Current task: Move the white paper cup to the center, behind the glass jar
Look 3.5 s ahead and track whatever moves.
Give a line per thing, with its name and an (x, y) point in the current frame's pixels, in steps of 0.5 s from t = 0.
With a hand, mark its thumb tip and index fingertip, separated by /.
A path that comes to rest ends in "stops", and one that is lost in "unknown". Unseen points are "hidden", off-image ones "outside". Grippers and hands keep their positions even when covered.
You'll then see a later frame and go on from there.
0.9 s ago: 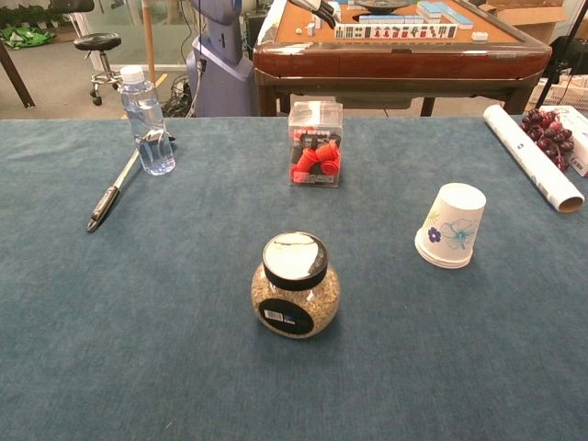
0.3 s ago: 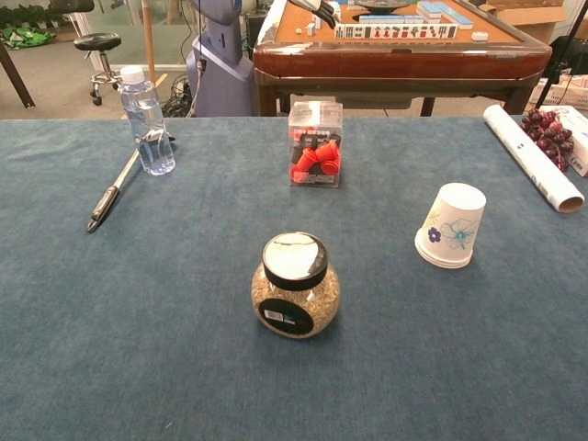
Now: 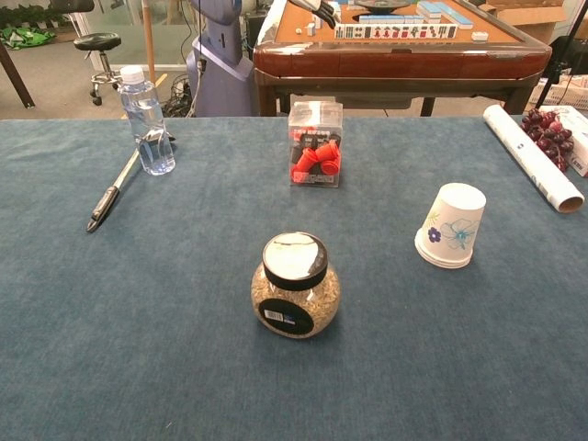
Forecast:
white paper cup with flower print: (451, 226) (451, 226) (450, 226) (399, 221) (352, 212) (313, 206) stops
white five-fingered robot hand: outside (536, 224)/(492, 128) (479, 227)/(430, 140) (426, 224)/(380, 138) (377, 218)/(333, 130) (340, 212)/(299, 121) (372, 195)/(328, 96) outside

